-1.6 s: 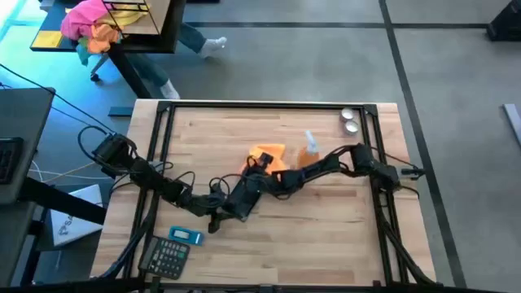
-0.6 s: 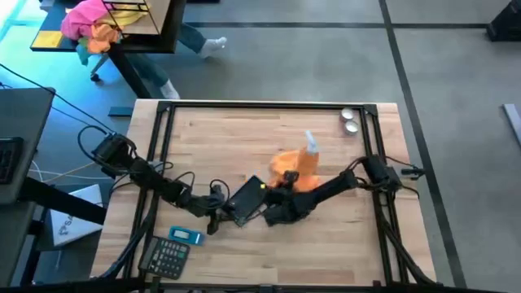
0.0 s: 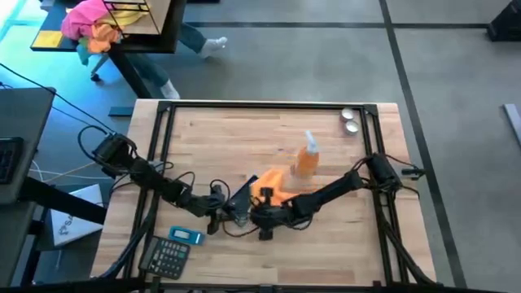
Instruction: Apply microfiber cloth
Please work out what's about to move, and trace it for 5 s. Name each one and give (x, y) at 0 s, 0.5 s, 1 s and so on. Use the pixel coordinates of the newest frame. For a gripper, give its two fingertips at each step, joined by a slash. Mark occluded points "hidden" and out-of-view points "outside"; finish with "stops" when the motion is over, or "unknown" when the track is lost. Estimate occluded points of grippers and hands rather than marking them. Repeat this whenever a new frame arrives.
orange microfiber cloth: (273, 189) (260, 196) (254, 200) (255, 197) (254, 196) (258, 192) (267, 187) (265, 180) (263, 163) (270, 150) (276, 143)
black smartphone: (246, 200) (241, 196) (238, 193) (240, 192) (245, 193) (250, 196) (253, 199) stops
left gripper: (241, 221)/(229, 207) (233, 218)/(226, 206) (219, 211)/(218, 201) (216, 207)/(215, 196) (232, 212)/(228, 201) (233, 213)/(229, 202) (235, 218)/(233, 208) (241, 225)/(240, 214) stops
right gripper: (264, 196)/(267, 195) (250, 203)/(251, 201) (241, 206)/(241, 203) (239, 204)/(240, 200) (237, 200)/(238, 197) (246, 191)/(248, 188) (263, 184)/(265, 182) (260, 182)/(263, 180) (258, 167)/(260, 164) (267, 151)/(269, 149) (279, 142)/(279, 139)

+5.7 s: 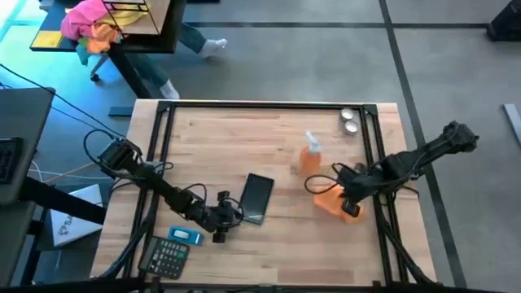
left gripper: (240, 225)/(242, 216) (234, 214)/(233, 203) (224, 192)/(223, 179) (204, 162)/(204, 149) (195, 159)/(195, 148) (199, 164)/(200, 155) (204, 165)/(205, 160) (207, 160)/(207, 158) (207, 155)/(207, 152) stops
right gripper: (339, 195)/(339, 192) (349, 197)/(342, 186) (347, 178)/(343, 158) (347, 147)/(349, 131) (364, 145)/(364, 129) (348, 159)/(346, 146) (330, 167)/(328, 159) (324, 162)/(324, 161) stops

